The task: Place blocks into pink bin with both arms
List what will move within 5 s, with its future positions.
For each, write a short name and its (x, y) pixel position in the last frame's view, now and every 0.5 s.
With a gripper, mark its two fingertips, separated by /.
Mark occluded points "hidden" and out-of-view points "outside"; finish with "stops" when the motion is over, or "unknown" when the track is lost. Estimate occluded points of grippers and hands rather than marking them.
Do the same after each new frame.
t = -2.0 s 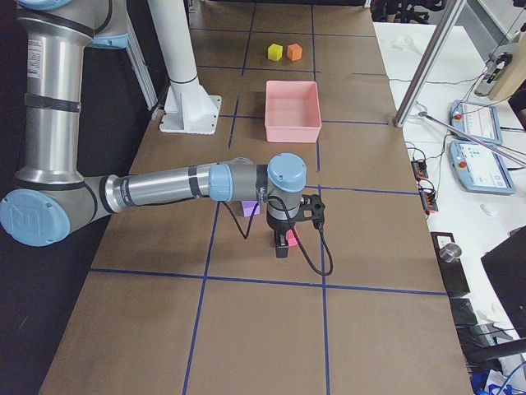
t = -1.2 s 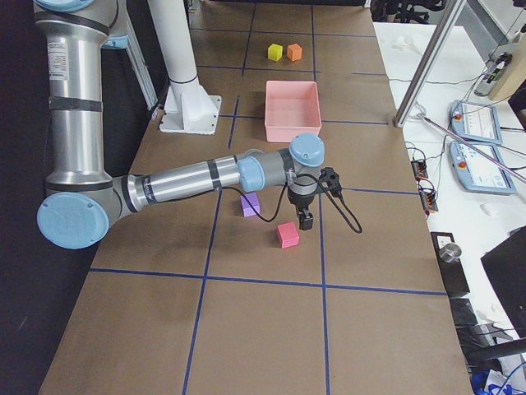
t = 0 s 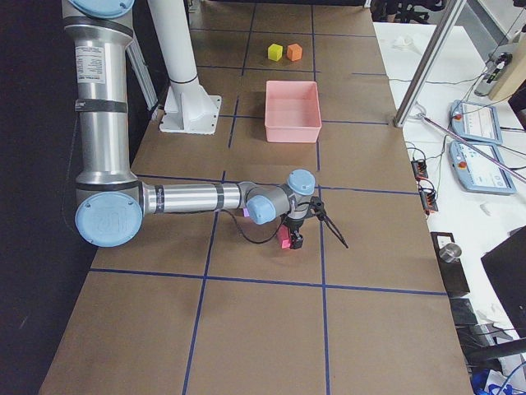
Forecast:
red block: (288, 236) (291, 196) (294, 156) (297, 116) (297, 115) (296, 114) (296, 114) (296, 114) hidden hidden hidden
right gripper: (296, 248)/(290, 237) (297, 207)/(293, 197) (298, 166)/(296, 158) (299, 125)/(299, 118) (298, 116)/(298, 109) (296, 108)/(296, 102) (318, 126)/(318, 118) (336, 148)/(335, 140) (345, 167)/(350, 161) (346, 173)/(352, 167) (345, 178)/(353, 172)
left gripper: outside outside outside outside outside (296, 7)/(296, 4) (297, 22)/(297, 18) (299, 32)/(299, 28) (298, 43)/(297, 39) (297, 49)/(296, 44) (297, 55)/(294, 50)

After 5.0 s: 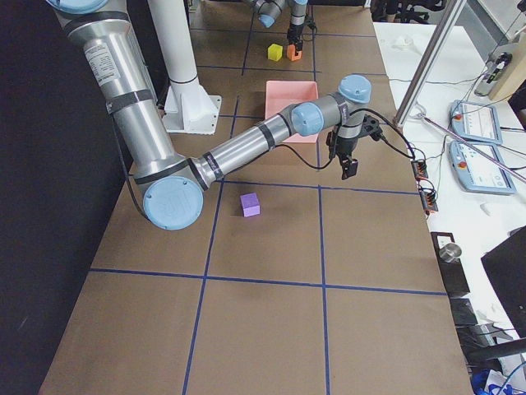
orange block: (294, 52) (299, 52) (304, 52) (307, 54) (294, 78) (280, 103) (275, 112) stops
purple block: (250, 204) (250, 204) (250, 204) (250, 204) (250, 204) (250, 204) (250, 204) (250, 202) (252, 196) (263, 164) (275, 130)
right gripper: (345, 179)/(353, 173) (335, 190)/(343, 185) (326, 202)/(334, 197) (309, 205)/(318, 200) (288, 204)/(292, 198) (267, 204)/(266, 196) (255, 209)/(252, 198) (251, 213)/(248, 200) (251, 205)/(249, 193) (261, 172)/(260, 162) (272, 138)/(272, 128)
left gripper: (297, 55)/(294, 50) (302, 55)/(300, 50) (306, 54)/(305, 49) (310, 58)/(308, 52) (302, 67)/(301, 61) (295, 76)/(294, 70) (292, 80)/(291, 74) (291, 79)/(290, 73) (288, 77)/(287, 71) (284, 62)/(283, 57) (279, 47)/(279, 41)

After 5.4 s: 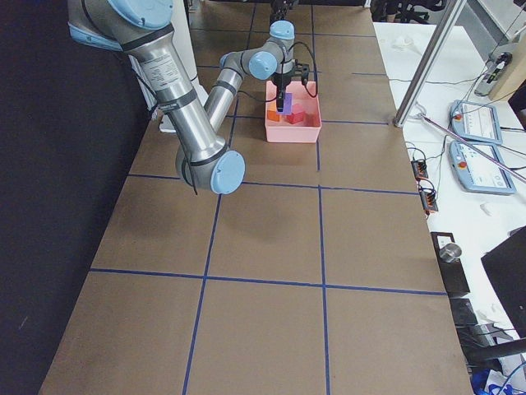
purple block: (284, 104) (282, 116) (280, 125) (280, 125) (280, 125) (280, 125) (280, 125) hidden hidden hidden (280, 125)
yellow block: hidden hidden hidden (275, 52) (274, 52) (274, 52) (276, 54) (285, 59) (292, 69) (293, 89) (294, 104)
right gripper: (280, 111)/(281, 103) (281, 113)/(282, 105) (284, 116)/(284, 108) (291, 123)/(291, 116) (293, 127)/(294, 119) (295, 130)/(296, 123) (298, 141)/(301, 134) (304, 172)/(310, 166) (306, 199)/(314, 194) (297, 215)/(306, 211) (288, 232)/(296, 227)
left gripper: (276, 35)/(276, 30) (274, 37)/(274, 32) (271, 41)/(272, 36) (270, 49)/(270, 44) (270, 52)/(271, 47) (270, 54)/(272, 49) (273, 57)/(275, 52) (284, 63)/(285, 56) (292, 66)/(292, 59) (293, 63)/(293, 57) (293, 60)/(294, 55)

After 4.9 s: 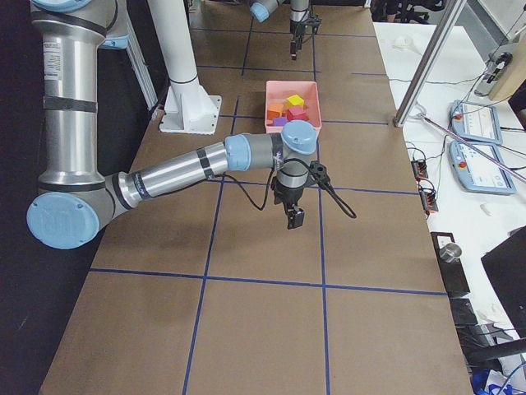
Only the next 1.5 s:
right gripper: (291, 228)/(299, 224) (280, 243)/(285, 237) (270, 257)/(272, 250) (262, 267)/(262, 259)

